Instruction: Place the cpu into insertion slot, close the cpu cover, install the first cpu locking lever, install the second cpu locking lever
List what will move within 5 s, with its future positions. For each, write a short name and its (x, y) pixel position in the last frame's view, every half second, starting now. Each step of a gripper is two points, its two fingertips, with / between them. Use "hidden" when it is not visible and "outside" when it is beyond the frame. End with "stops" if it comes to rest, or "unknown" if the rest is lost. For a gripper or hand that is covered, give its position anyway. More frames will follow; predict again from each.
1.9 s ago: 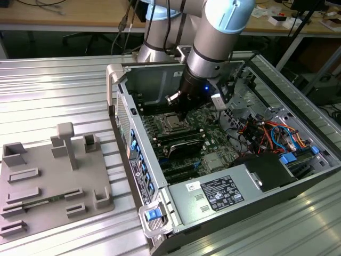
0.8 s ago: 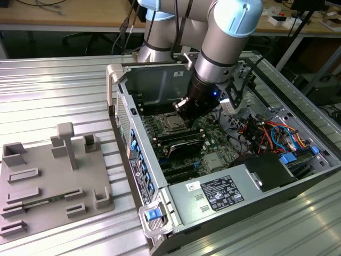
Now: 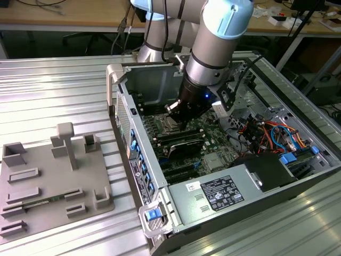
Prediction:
gripper: (182, 127)/(182, 127) (177, 130)/(177, 130) (173, 133)/(173, 133) (171, 133)/(171, 133) (170, 133)/(170, 133) (169, 133)/(169, 134) (169, 133)/(169, 133) (168, 133)/(168, 133) stops

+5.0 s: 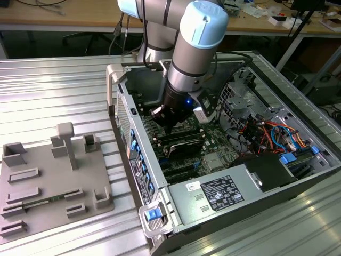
gripper: (168, 131)/(168, 131) (168, 131)/(168, 131) (168, 131)/(167, 131) (167, 131)/(167, 131) (167, 131)/(167, 131) (167, 130)/(166, 130) (167, 130)/(166, 130) (168, 125)/(168, 125) (172, 123)/(172, 123) (177, 122)/(177, 122) (183, 120)/(183, 120)

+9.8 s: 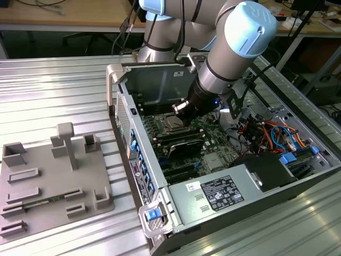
gripper: (186, 123)/(186, 123) (184, 125)/(184, 126) (177, 127)/(177, 127) (174, 129)/(174, 129) (173, 129)/(172, 129) (171, 130)/(171, 130) stops

